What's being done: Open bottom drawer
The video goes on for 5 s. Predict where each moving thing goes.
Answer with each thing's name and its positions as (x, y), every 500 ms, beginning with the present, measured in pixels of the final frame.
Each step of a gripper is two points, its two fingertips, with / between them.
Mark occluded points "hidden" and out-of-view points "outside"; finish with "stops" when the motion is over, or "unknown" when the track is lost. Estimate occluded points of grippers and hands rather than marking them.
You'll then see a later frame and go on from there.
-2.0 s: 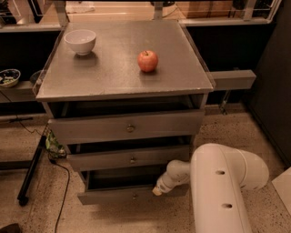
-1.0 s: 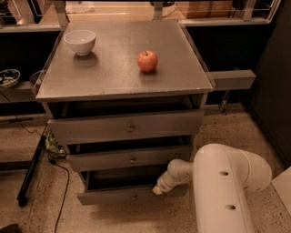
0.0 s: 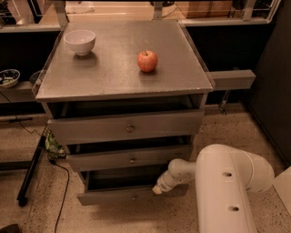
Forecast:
robot gripper: (153, 192)/(154, 187) (149, 198)/(154, 185) (148, 202)/(155, 184) (147, 202)/(154, 183) (147, 199)/(154, 181) (146, 197)/(153, 181) (148, 197)/(153, 183) (150, 197)/(154, 186) stops

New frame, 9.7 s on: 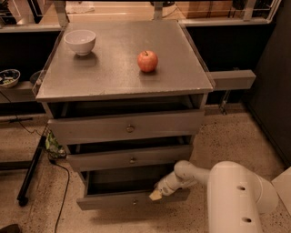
robot gripper: (151, 199)/(154, 187) (148, 206)/(155, 186) (147, 208)/(155, 185) (147, 208)/(156, 185) (148, 208)/(156, 185) (148, 208)/(156, 185) (148, 209)/(157, 186) stops

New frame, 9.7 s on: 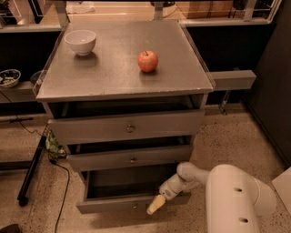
robot gripper: (149, 213)/(157, 189) (149, 213)/(157, 189) (149, 213)/(157, 189) (150, 210)/(157, 190) (152, 203)/(156, 193) (152, 203)/(156, 192) (153, 202)/(156, 192) (153, 201)/(156, 192) (153, 200)/(155, 192) (154, 199)/(155, 191) (154, 198)/(155, 191)

